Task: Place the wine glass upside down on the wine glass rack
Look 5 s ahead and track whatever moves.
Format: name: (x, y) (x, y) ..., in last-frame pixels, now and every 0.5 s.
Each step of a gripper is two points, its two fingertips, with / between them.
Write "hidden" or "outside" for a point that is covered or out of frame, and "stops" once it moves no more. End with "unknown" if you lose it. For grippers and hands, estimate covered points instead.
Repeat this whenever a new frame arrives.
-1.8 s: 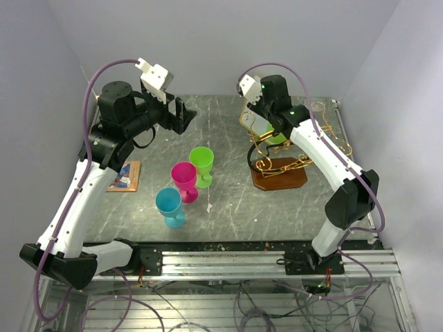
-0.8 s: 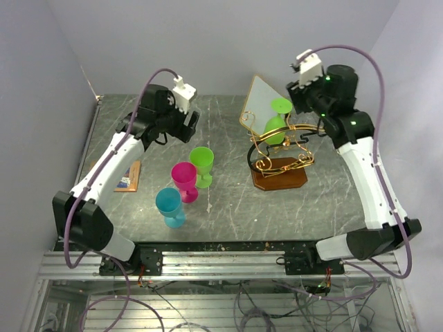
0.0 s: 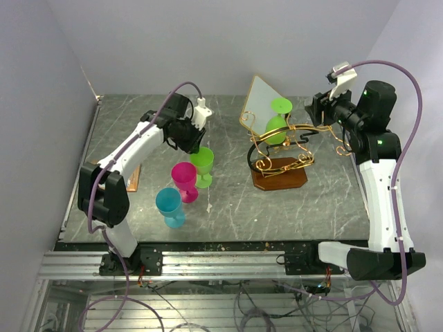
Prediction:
green plastic goblet: (202, 165) (205, 156) (206, 138) (210, 122) (215, 107) (220, 94) (224, 99) (236, 98) (236, 104) (232, 115) (232, 124)
robot's left gripper: (195, 148)/(200, 152) (202, 141)/(202, 141) (203, 128)/(203, 128) (194, 93)/(194, 93) (200, 82)/(200, 82) (203, 82)/(203, 82) (205, 86)/(205, 86) (199, 87)/(213, 98) (182, 81)/(205, 96) (166, 75)/(192, 88) (158, 74)/(185, 84)
robot's right gripper: (306, 106)/(321, 99) (308, 106)/(323, 98) (303, 108)/(319, 98) (283, 105)/(295, 95) (245, 108)/(253, 99) (241, 109)/(245, 106) (243, 107)/(243, 107) (261, 102)/(261, 102) (268, 89)/(269, 89) (254, 102)/(255, 101) (243, 107)/(243, 106)

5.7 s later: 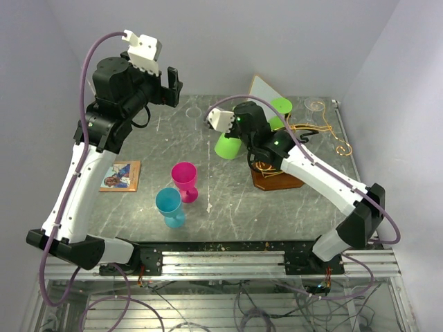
green plastic goblet: (232, 137) (239, 134) (242, 133) (243, 129) (241, 125) (239, 127) (239, 130) (239, 131) (239, 132) (241, 129) (243, 127)
robot's right gripper: (245, 117)/(245, 116) (250, 114)/(250, 113) (252, 115)/(253, 114) (254, 112)/(254, 110) (252, 107)/(252, 106) (249, 109)/(249, 108) (249, 111)/(250, 110) (249, 113)/(249, 111) (247, 113)/(248, 112) (242, 119)/(243, 116) (238, 127)/(240, 116)

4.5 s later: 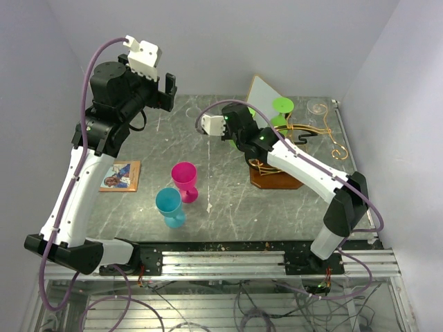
clear wine glass: (195, 121) (195, 121) (195, 121) (195, 121) (195, 121) (195, 121) (193, 120) (185, 110) (186, 84) (209, 86) (215, 88)
robot's left gripper: (148, 75)/(176, 87) (147, 79)/(175, 89) (162, 92)/(186, 101) (168, 112)/(188, 124) (177, 102)/(195, 112) (182, 107)/(194, 114) (188, 109)/(188, 110) (178, 92)/(178, 92) (173, 73)/(173, 73) (189, 74)/(189, 74) (194, 74)/(194, 74)
robot's right gripper: (242, 119)/(242, 116) (237, 129)/(239, 115) (233, 129)/(242, 106) (247, 125)/(258, 103) (249, 126)/(260, 104) (250, 131)/(260, 110) (254, 133)/(265, 112) (266, 120)/(281, 100) (265, 111)/(282, 93) (251, 110)/(261, 100) (244, 108)/(250, 103)

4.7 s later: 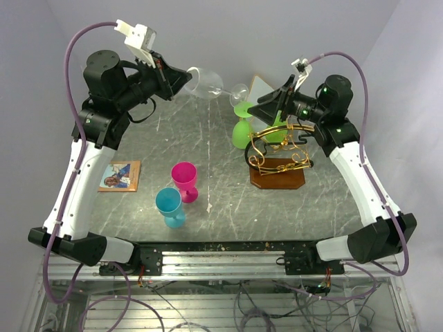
clear wine glass: (213, 86) (216, 89) (220, 93) (227, 96) (248, 106) (276, 138) (293, 177) (305, 185) (311, 171) (317, 164) (324, 160)
robot's left gripper: (191, 74)/(191, 74) (195, 76)/(195, 76) (200, 82)/(200, 82) (203, 90)/(209, 94) (191, 88)/(205, 99) (167, 84)/(190, 97) (161, 84)/(186, 96) stops
robot's right gripper: (248, 109)/(257, 100) (243, 108)/(248, 104) (244, 103)/(245, 103) (253, 101)/(254, 101) (277, 94)/(278, 94) (312, 112)/(313, 110) (327, 153)/(328, 151) (338, 163)/(339, 161) (338, 146)/(338, 144) (342, 137)/(343, 136) (347, 138)/(347, 137)

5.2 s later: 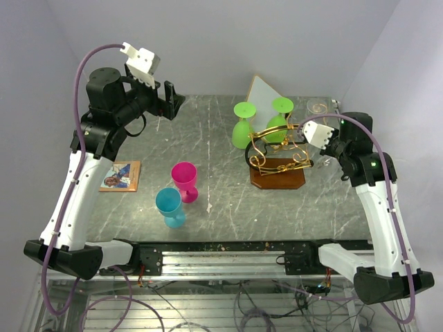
clear wine glass: (327, 160) (329, 168) (326, 174) (322, 174) (321, 175) (321, 180) (318, 183) (318, 183) (318, 177) (319, 174) (320, 172)
robot's right gripper: (349, 141)/(349, 139) (353, 147)/(354, 145) (347, 152)/(348, 151) (344, 150)/(345, 149) (345, 151)/(346, 149) (345, 156)/(346, 154) (338, 158)/(338, 156) (336, 159)/(337, 156) (333, 162)/(335, 156) (329, 164)/(333, 153) (323, 161)/(330, 146)

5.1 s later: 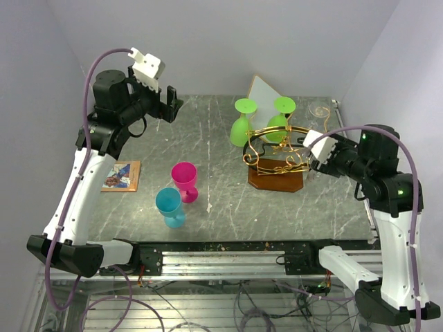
pink plastic goblet: (185, 181) (185, 181) (185, 181) (186, 181) (191, 166) (201, 136) (211, 106) (219, 95) (220, 96) (222, 97) (234, 106)
robot's left gripper: (159, 87)/(182, 101) (160, 115)/(179, 132) (171, 146)/(182, 164) (181, 165)/(184, 170) (185, 158)/(185, 158) (180, 111)/(180, 111) (196, 86)/(196, 86) (204, 86)/(204, 86) (205, 86)/(205, 86) (206, 89)/(206, 89) (201, 91)/(211, 100)
robot's right gripper: (322, 157)/(330, 142) (310, 127)/(325, 110) (292, 116)/(309, 102) (289, 120)/(306, 104) (288, 121)/(306, 104) (278, 115)/(294, 99) (252, 111)/(260, 101) (242, 107)/(246, 103) (244, 104)/(246, 102) (246, 103)/(247, 102) (259, 99)/(260, 99)

